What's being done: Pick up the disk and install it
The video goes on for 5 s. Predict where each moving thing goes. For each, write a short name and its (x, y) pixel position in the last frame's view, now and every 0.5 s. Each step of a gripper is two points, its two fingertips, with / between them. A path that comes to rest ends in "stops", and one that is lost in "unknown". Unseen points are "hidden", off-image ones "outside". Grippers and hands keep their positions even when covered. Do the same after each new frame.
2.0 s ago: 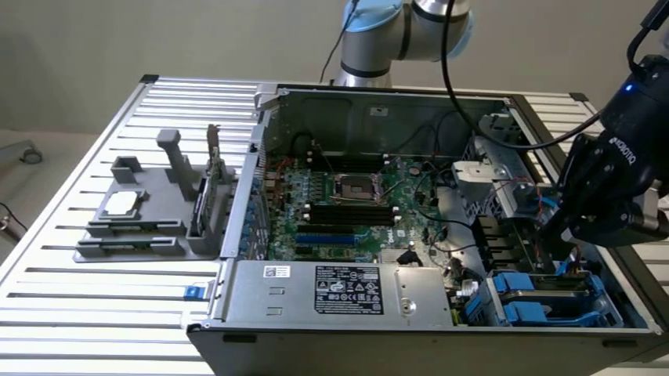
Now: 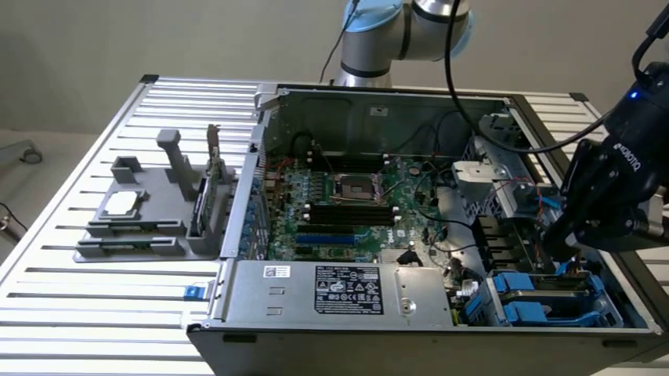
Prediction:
black Robotiq gripper: (547, 249)/(544, 241) (546, 250)/(543, 243) (545, 251)/(542, 244) (544, 252)/(542, 245) (543, 255)/(541, 248) (543, 258)/(541, 250) (543, 260)/(541, 252) (543, 262)/(541, 254) (543, 264)/(541, 256) stops

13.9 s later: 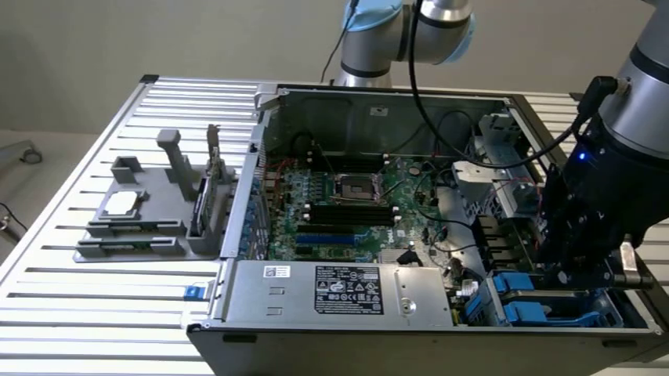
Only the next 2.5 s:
black Robotiq gripper: (542, 279)/(539, 258) (537, 280)/(533, 257) (532, 279)/(528, 255) (528, 276)/(524, 252) (525, 274)/(521, 250) (522, 272)/(517, 248)

